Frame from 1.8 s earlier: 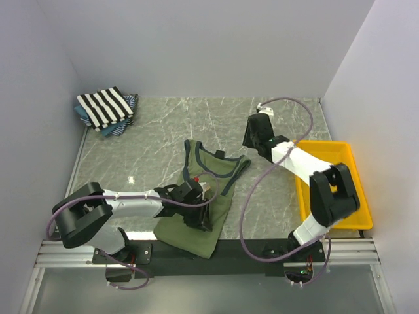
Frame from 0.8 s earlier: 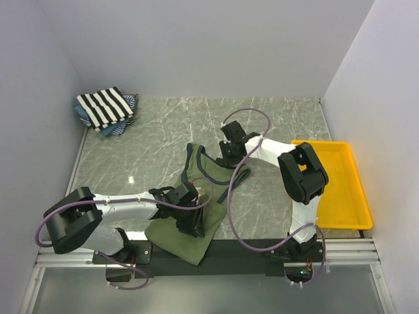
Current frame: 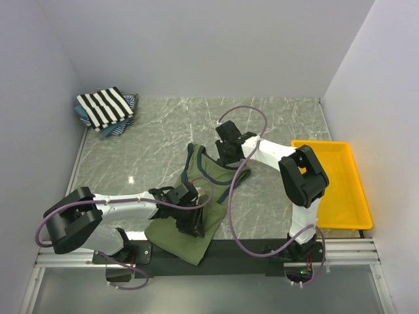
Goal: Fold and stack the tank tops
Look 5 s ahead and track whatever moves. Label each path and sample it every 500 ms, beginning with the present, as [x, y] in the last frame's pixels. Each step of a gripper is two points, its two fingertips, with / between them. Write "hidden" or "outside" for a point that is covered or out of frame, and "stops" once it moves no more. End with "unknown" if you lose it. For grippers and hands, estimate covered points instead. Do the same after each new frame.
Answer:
olive green tank top: [198, 206] [198, 206] [197, 206] [195, 204] [195, 204] [194, 204] [194, 204] [195, 204] [197, 200] [211, 183] [213, 181]
robot's left gripper: [197, 236]/[203, 236] [196, 236]/[203, 236] [195, 235]/[202, 236] [190, 231]/[198, 231] [186, 232]/[194, 231] [188, 225]/[197, 224] [186, 211]/[195, 210] [185, 211]/[195, 209] [182, 207]/[192, 205] [183, 206]/[192, 203] [161, 191]/[171, 184]
robot's right gripper: [223, 164]/[228, 162] [226, 162]/[231, 161] [238, 156]/[242, 156] [217, 163]/[221, 162] [221, 164]/[226, 163] [226, 161]/[231, 160] [240, 155]/[245, 155] [220, 162]/[224, 161] [223, 160]/[226, 160] [240, 148]/[244, 148] [235, 151]/[241, 150]

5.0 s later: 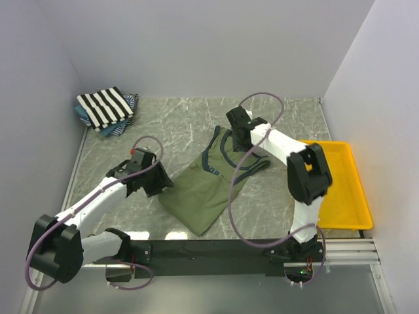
olive green tank top: [213, 181] [213, 181] [213, 181] [213, 181] [213, 181] [212, 181] [202, 187] [191, 194] [201, 188] [209, 184] [217, 187]
robot's left gripper: [163, 191]/[173, 185] [154, 200]/[162, 193] [156, 207]/[165, 196] [159, 200]/[165, 193] [160, 198]/[161, 197] [161, 198]/[161, 197] [151, 191]/[152, 191] [133, 170]/[133, 170] [180, 144]/[180, 144] [218, 145]/[219, 145] [238, 154]/[239, 154]
robot's right gripper: [238, 151]/[244, 151] [195, 202]/[201, 198] [190, 224]/[196, 218] [196, 231]/[202, 224] [195, 235]/[203, 227] [194, 236]/[201, 228] [181, 231]/[181, 231] [149, 218]/[149, 218] [186, 200]/[186, 200] [218, 200]/[218, 200] [235, 208]/[235, 208]

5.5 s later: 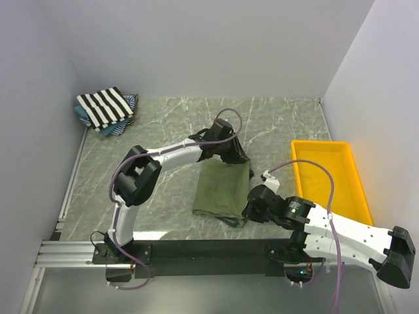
olive green tank top: [224, 190] [227, 190] [227, 190] [227, 190] [227, 190] [227, 190] [229, 193] [234, 194] [235, 195] [231, 190] [210, 158]
robot's left gripper: [243, 161]/[248, 159] [223, 144]/[228, 141] [198, 180]/[206, 176] [198, 187]/[207, 183] [195, 185]/[205, 180] [175, 178]/[185, 171] [186, 186]/[196, 180] [195, 194]/[206, 188] [209, 196]/[219, 188] [212, 187]/[213, 187] [195, 151]/[197, 150]
robot's right gripper: [243, 213]/[246, 214] [235, 197]/[242, 198] [225, 211]/[231, 212] [229, 214]/[236, 214] [196, 196]/[205, 194] [194, 203]/[204, 199] [202, 206]/[202, 206] [211, 206]/[211, 206] [210, 206]/[210, 206] [206, 206]/[210, 206] [207, 188]/[215, 188]

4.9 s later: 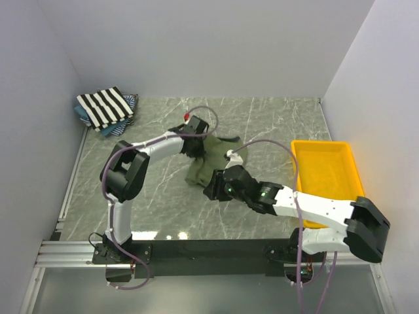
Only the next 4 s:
olive green tank top: [215, 162] [179, 135] [163, 123] [153, 115] [143, 108] [135, 100] [127, 94] [118, 100] [109, 106]
robot's left gripper: [199, 156]/[201, 156] [160, 126]/[162, 126] [146, 108]/[148, 108] [139, 94]/[141, 94] [128, 90]/[131, 91] [124, 80]/[126, 80] [105, 81]/[107, 81] [75, 106]/[86, 100] [79, 86]/[99, 74]
robot's right gripper: [204, 191]/[212, 191] [217, 188]/[225, 187] [217, 186]/[225, 185] [215, 185]/[223, 184] [211, 183]/[219, 182] [210, 182]/[218, 182] [208, 182]/[216, 181] [208, 182]/[215, 182] [212, 176]/[221, 175]

